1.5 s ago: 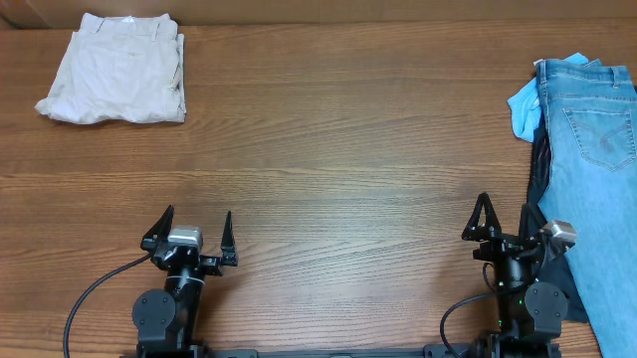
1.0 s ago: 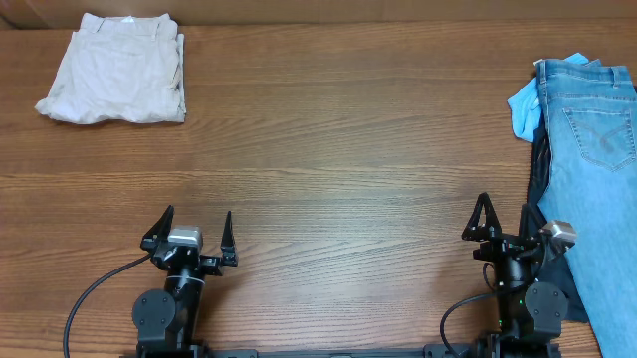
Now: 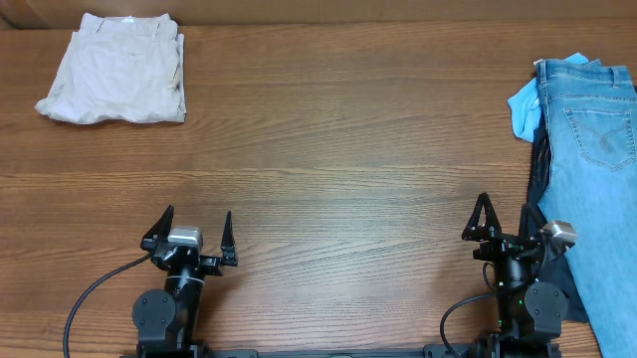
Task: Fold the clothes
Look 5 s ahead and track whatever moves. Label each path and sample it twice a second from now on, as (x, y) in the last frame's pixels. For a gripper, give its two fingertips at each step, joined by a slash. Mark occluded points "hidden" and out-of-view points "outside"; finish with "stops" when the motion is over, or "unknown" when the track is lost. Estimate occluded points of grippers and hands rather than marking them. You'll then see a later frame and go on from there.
robot's right gripper: (481, 196)/(524, 206) (481, 196)/(524, 206) (481, 196)/(524, 206) (481, 196)/(524, 206) (464, 199)/(502, 201) (471, 193)/(515, 183) (514, 80)/(569, 94) (526, 62)/(575, 74) (528, 70)/(577, 75) (525, 88)/(569, 91) (534, 86)/(574, 89)

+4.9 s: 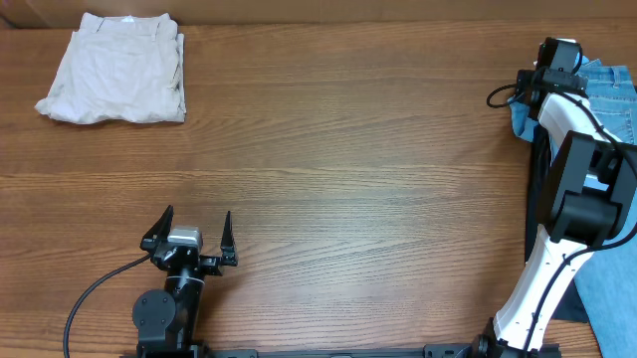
blue jeans: (597, 194) (599, 195) (600, 196) (606, 200) (612, 207) (614, 213) (610, 219) (616, 225) (560, 199) (510, 199) (448, 204)
robot's right gripper: (533, 86)/(573, 89) (542, 88)/(577, 93) (561, 89)/(565, 90) (572, 79)/(577, 81) (605, 53)/(611, 55) (633, 18)/outside outside outside outside outside (317, 20)/(322, 21)

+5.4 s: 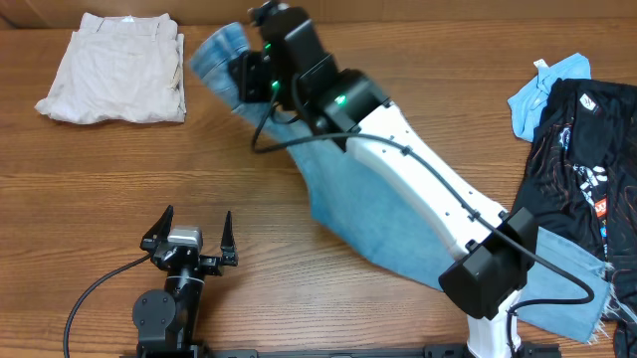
blue jeans: (383, 204) (348, 216) (348, 216) (348, 216) (348, 216) (348, 216) (348, 216) (348, 216) (348, 216) (348, 216) (344, 218)
robot's left gripper: (174, 207)/(228, 212) (174, 207)/(228, 212) (174, 207)/(228, 212) (163, 210)/(219, 211) (195, 198)/(248, 216) (207, 193)/(259, 224) (192, 153)/(242, 172) (162, 174)/(205, 162) (158, 199)/(197, 178) (153, 189)/(185, 170) (167, 182)/(168, 181)
robot's right gripper: (229, 73)/(236, 73) (237, 75)/(289, 73) (420, 81)/(482, 96) (415, 113)/(474, 128) (405, 120)/(462, 136) stops

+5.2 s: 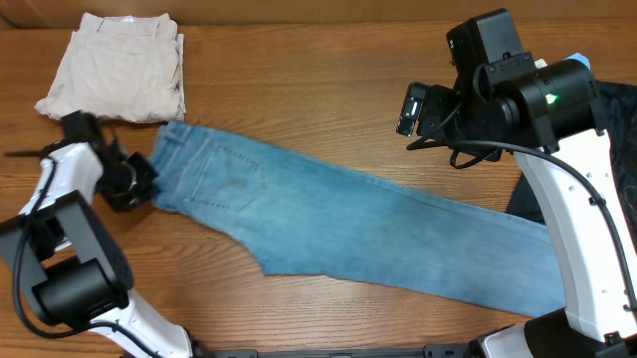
blue jeans: (340, 220) (297, 223) (286, 222) (284, 219) (279, 219) stops
robot's left gripper: (154, 195)/(155, 194) (99, 236)/(100, 234) (81, 250)/(84, 235) (82, 215)/(87, 188) (81, 186)/(92, 159) (164, 163)/(199, 137) (212, 158)/(255, 146) (215, 158)/(260, 149) (215, 157)/(259, 148) stops
robot's right gripper: (402, 122)/(459, 138) (402, 123)/(459, 139) (451, 123)/(510, 143) (518, 118)/(573, 150) (544, 136)/(561, 147) (559, 165)/(560, 165) (524, 201)/(524, 201) (533, 207)/(534, 207) (552, 210)/(552, 210) (529, 194)/(529, 194) (534, 198)/(534, 199)

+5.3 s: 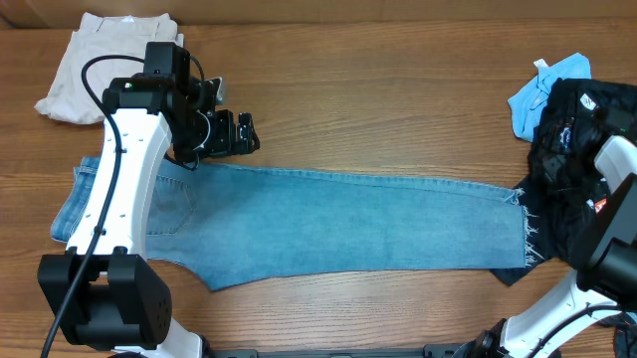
robot's left gripper: (213, 153)/(257, 145) (210, 150)/(255, 142) (210, 150)/(255, 142) (210, 150)/(255, 142) (209, 150)/(254, 142) (203, 147)/(250, 141) stops
robot's right gripper: (552, 191)/(552, 191) (616, 185)/(616, 185) (555, 204)/(555, 204) (497, 207)/(524, 228) (496, 201)/(520, 218) (500, 192)/(500, 193) (466, 157)/(480, 165) (512, 157)/(532, 172) (517, 170)/(536, 186) (520, 188)/(523, 190) (556, 173)/(556, 173)

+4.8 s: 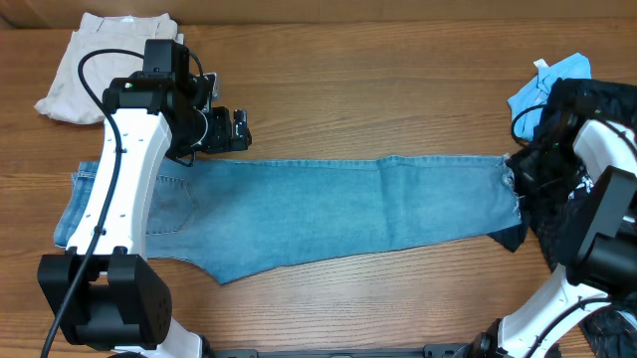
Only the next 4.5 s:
blue jeans: (281, 209) (281, 209) (281, 209) (281, 209) (281, 209) (281, 209) (281, 209) (281, 209) (284, 208) (302, 203)
black printed shirt: (582, 194) (592, 189) (597, 187) stops
robot's left gripper: (203, 147)/(249, 140) (203, 146)/(249, 140) (203, 147)/(249, 141) (203, 146)/(249, 140) (207, 159)/(252, 153) (207, 178)/(251, 167) stops
robot's right gripper: (531, 192)/(531, 192) (588, 158)/(589, 158) outside (577, 155)/(602, 193) (521, 158)/(556, 184) (502, 178)/(536, 200) (496, 184)/(529, 204) (506, 197)/(509, 199) (512, 194)/(512, 194) (541, 177)/(541, 177)

